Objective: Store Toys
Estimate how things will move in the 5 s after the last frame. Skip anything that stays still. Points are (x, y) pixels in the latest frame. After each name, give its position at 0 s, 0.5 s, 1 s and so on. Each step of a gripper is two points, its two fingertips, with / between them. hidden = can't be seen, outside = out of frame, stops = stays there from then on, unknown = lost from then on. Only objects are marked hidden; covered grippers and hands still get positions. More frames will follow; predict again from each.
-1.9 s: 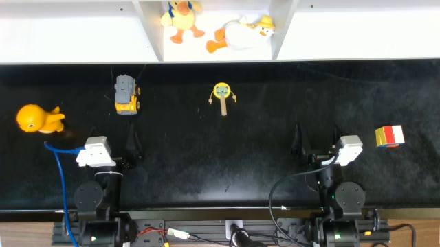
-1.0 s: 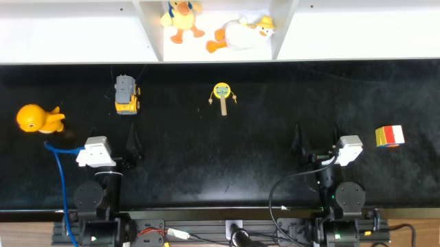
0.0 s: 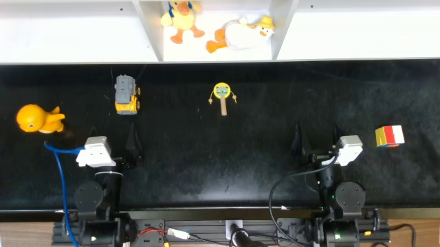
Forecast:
orange dinosaur toy: (39, 119) (39, 119) (39, 119) (39, 119) (39, 119) (39, 119) (39, 119) (36, 102) (33, 82) (30, 63) (31, 50)
left gripper: (94, 127)/(132, 123) (82, 120)/(121, 115) (35, 104)/(74, 93) (8, 108)/(37, 87) (18, 119)/(43, 99) (29, 129)/(48, 111) (33, 127)/(47, 112) (30, 111)/(43, 96) (25, 91)/(38, 76) (21, 73)/(35, 57) (23, 59)/(36, 43)

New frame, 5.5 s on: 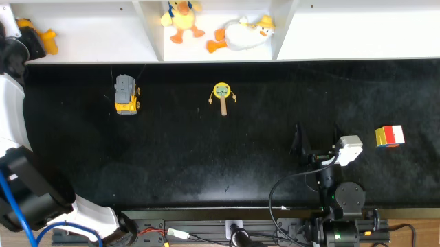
left gripper: (24, 45)/(37, 29) (25, 45)/(38, 28) (19, 49)/(46, 23) (19, 51)/(47, 27) (17, 65)/(48, 45) (62, 88)/(95, 78) (93, 100)/(127, 96) (102, 97)/(134, 94) (109, 95)/(140, 92) (112, 96)/(139, 93) (115, 96)/(137, 94)

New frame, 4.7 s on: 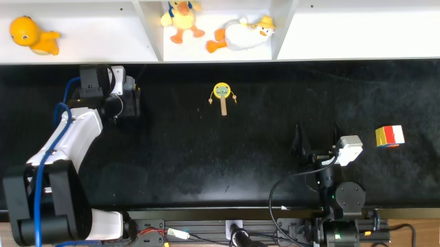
yellow and grey toy truck: (126, 95) (125, 94) (121, 92) (110, 60) (109, 54) (109, 46) (109, 45) (110, 44) stops
left gripper: (113, 96)/(139, 94) (114, 95)/(135, 93) (109, 91)/(132, 89) (98, 62)/(121, 60) (97, 55)/(120, 53) (98, 47)/(120, 45) (98, 47)/(120, 45) (97, 47)/(123, 44) (94, 51)/(125, 48) (90, 65)/(123, 61) (85, 106)/(122, 104)

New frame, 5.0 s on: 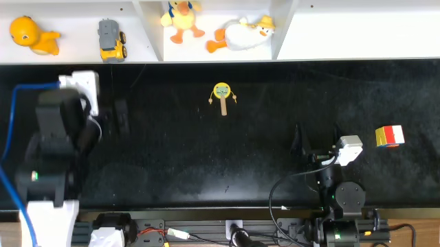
left gripper: (85, 106)/(122, 104) (88, 125)/(126, 123) (88, 122)/(127, 119) (80, 117)/(120, 112) (82, 127)/(122, 119) stops
right gripper: (298, 123)/(335, 125) (298, 123)/(335, 125) (298, 123)/(335, 125) (298, 123)/(335, 125) (298, 123)/(335, 125) (298, 123)/(335, 125) (298, 123)/(335, 125) (298, 123)/(335, 125) (298, 123)/(335, 125) (300, 122)/(331, 125) (290, 137)/(311, 129)

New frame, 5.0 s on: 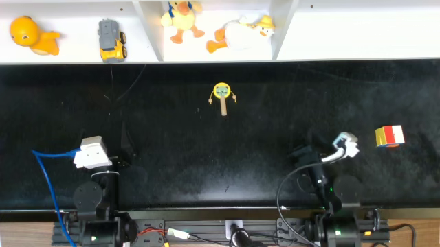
yellow rattle drum: (222, 96) (222, 96) (222, 96) (222, 96) (222, 96) (222, 96) (222, 96) (221, 97) (226, 97) (280, 94) (330, 73)
right gripper: (290, 137)/(311, 129) (256, 127)/(280, 120) (222, 117)/(248, 110) (210, 113)/(237, 109) (207, 106)/(235, 103) (210, 106)/(234, 104) (219, 106)/(227, 105) (220, 107)/(225, 106) (225, 107)/(230, 106) (279, 103)/(284, 103) (328, 82)/(333, 83)

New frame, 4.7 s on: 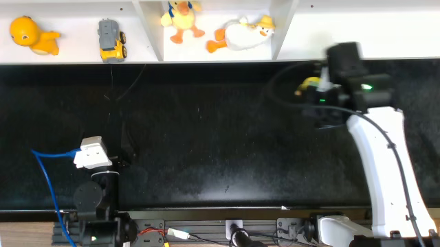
yellow rattle drum: (314, 93) (340, 60) (329, 43) (321, 38) (313, 33) (306, 30) (302, 34) stops
right gripper: (313, 102)/(318, 102) (338, 69)/(342, 70) (326, 52)/(331, 53) (318, 47)/(323, 48) (311, 43)/(315, 44) (302, 40)/(312, 41) (298, 48)/(326, 52) (329, 69)/(354, 83) (362, 90)/(381, 112) (406, 120)/(415, 147) (400, 121)/(408, 147)

